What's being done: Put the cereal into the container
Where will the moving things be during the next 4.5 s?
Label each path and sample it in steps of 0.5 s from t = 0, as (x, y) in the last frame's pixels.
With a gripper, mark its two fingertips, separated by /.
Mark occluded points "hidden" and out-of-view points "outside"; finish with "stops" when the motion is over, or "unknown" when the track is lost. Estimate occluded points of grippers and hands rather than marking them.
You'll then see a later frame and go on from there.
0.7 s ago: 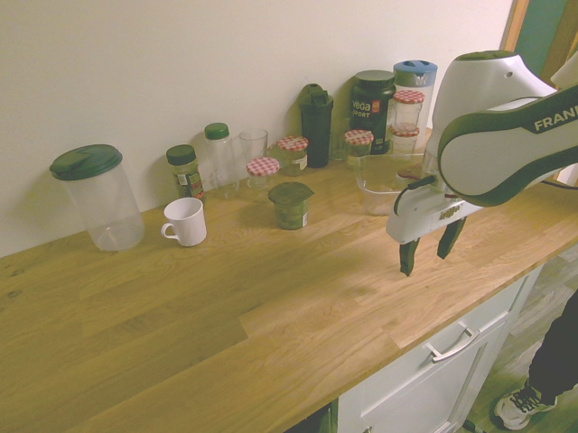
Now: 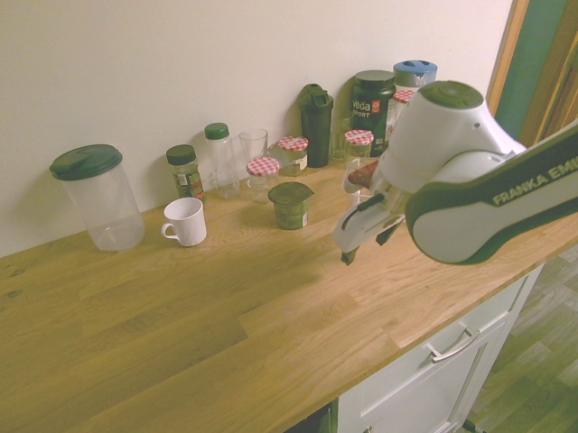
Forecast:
green cereal cup: (291, 205) (291, 205) (291, 205) (290, 205) (285, 201) (285, 180) (352, 143) (397, 156) (411, 171) (415, 180)
robot gripper: (347, 264)/(380, 244) (307, 242)/(339, 226) (288, 231)/(320, 218) (276, 224)/(308, 214) (271, 216)/(303, 206) (271, 195)/(305, 186) (336, 158)/(372, 152) (381, 170)/(415, 165) (394, 186)/(427, 182) (397, 198)/(430, 194)

